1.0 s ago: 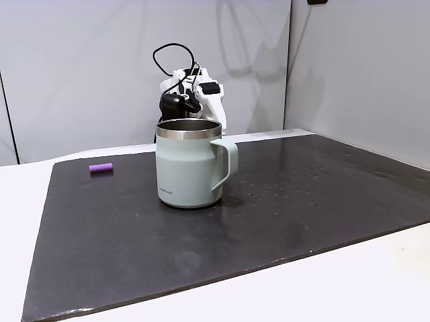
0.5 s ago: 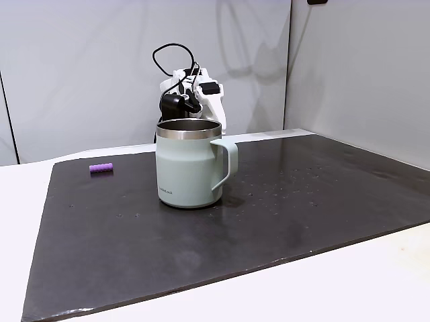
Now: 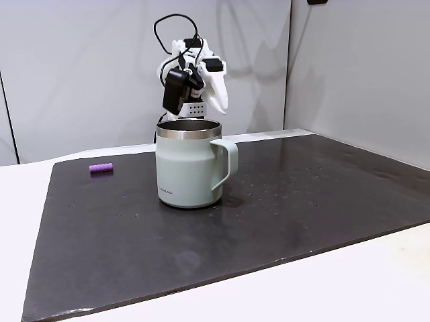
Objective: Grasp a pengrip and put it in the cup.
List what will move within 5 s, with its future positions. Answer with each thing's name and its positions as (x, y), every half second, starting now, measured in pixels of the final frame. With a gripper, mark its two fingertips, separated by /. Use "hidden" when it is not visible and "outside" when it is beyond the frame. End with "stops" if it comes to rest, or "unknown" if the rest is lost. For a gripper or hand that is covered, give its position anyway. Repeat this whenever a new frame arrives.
purple pen grip: (101, 168) (101, 168) (101, 168) (101, 168) (101, 168) (101, 168) (100, 167) (98, 151) (100, 102) (137, 94) (174, 86)
white robot gripper: (226, 109)/(224, 113) (199, 82)/(195, 90) (160, 82)/(157, 88) (117, 105)/(118, 107) (99, 131)/(102, 129) (98, 161)/(101, 154) (99, 173)/(100, 166) (94, 153)/(96, 149) (96, 103)/(98, 101) (133, 95)/(134, 94) (170, 88)/(171, 86)

